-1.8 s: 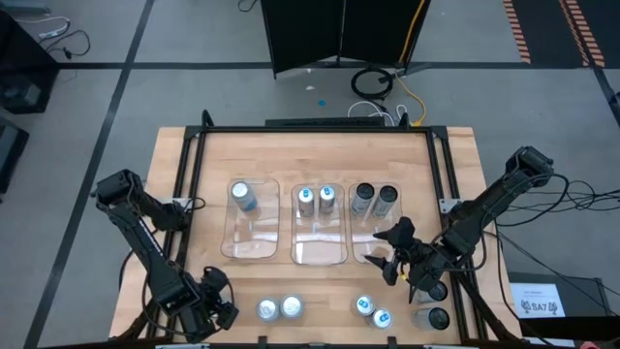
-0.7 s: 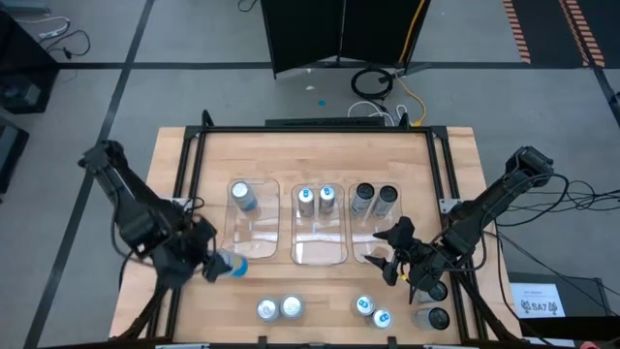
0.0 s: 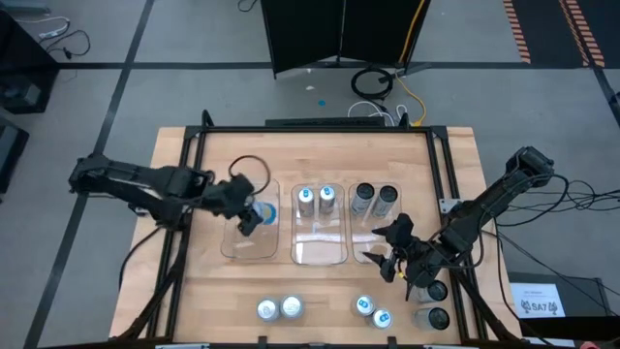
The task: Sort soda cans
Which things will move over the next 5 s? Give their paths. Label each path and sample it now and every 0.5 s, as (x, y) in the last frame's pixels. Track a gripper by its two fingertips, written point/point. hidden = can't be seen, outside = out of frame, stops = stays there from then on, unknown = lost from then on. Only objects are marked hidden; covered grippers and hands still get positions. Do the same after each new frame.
light blue soda can: (260, 212) (263, 202) (266, 198) stops
robot's left gripper: (251, 205)/(263, 219) (255, 192)/(266, 206) (258, 189)/(269, 203) (262, 189)/(273, 205) (262, 185)/(273, 201) (264, 193)/(274, 209) (258, 180)/(269, 197) (249, 189)/(261, 208) (237, 236)/(250, 257) (256, 264)/(269, 289) (282, 277)/(289, 305)

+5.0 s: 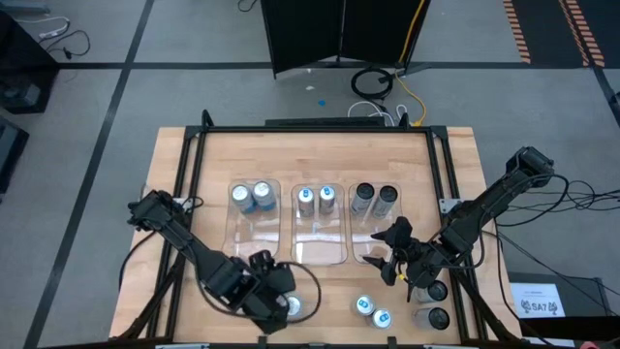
light blue soda can: hidden (268, 309) hidden hidden hidden hidden hidden (254, 279) (248, 240) (243, 208) hidden
robot's left gripper: (282, 277)/(289, 305) (266, 272)/(277, 298) (268, 278)/(279, 305) (269, 289)/(277, 315) (269, 293)/(275, 319) (269, 296)/(275, 320) (264, 292)/(270, 315) (245, 252)/(255, 274) (238, 210)/(246, 230) (239, 204)/(248, 221) (242, 202)/(251, 218)

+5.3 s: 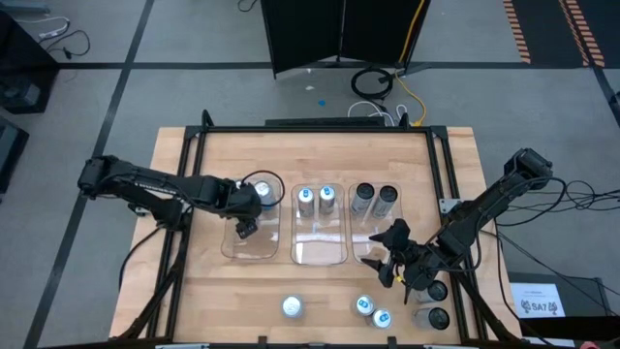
robot's left gripper: (242, 202)/(251, 218) (243, 201)/(253, 219) (229, 205)/(240, 223) (231, 200)/(245, 217) (265, 225)/(275, 245) (286, 269)/(291, 296) (294, 280)/(297, 307) (294, 282)/(297, 309) (294, 281)/(298, 308) (295, 280)/(299, 307) (294, 289)/(296, 317)

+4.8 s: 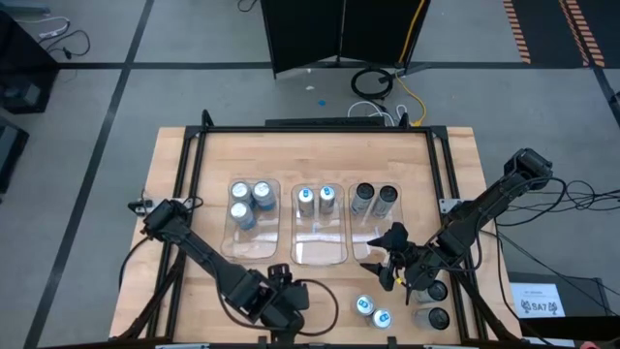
robot's left gripper: (295, 290)/(297, 319) (293, 287)/(295, 315) (294, 285)/(297, 311) (294, 285)/(296, 311) (294, 286)/(296, 310) (294, 284)/(296, 308) (296, 279)/(297, 304) (296, 243)/(297, 268) (297, 205)/(297, 230) (258, 190)/(265, 212) (260, 204)/(267, 223)

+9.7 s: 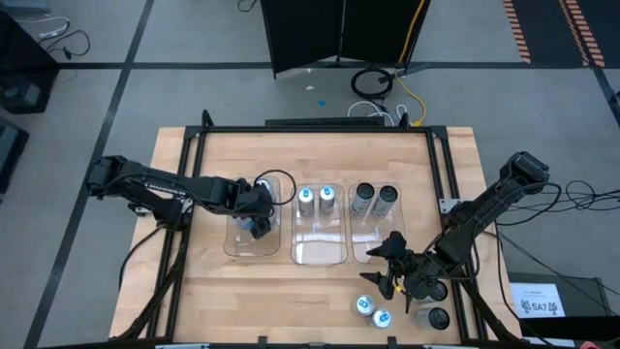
robot's left gripper: (258, 199)/(268, 220) (258, 199)/(268, 220) (258, 199)/(268, 220) (259, 205)/(268, 227) (267, 245)/(271, 272) (273, 247)/(276, 275) (273, 255)/(271, 281) (274, 265)/(270, 293) stops
robot's right gripper: (360, 273)/(366, 253) (360, 273)/(366, 253) (360, 273)/(366, 253) (360, 273)/(366, 253) (358, 270)/(365, 251) (349, 267)/(355, 243) (354, 275)/(366, 252) (364, 281)/(376, 259) (359, 288)/(372, 268) (361, 302)/(374, 282) (359, 313)/(370, 292)

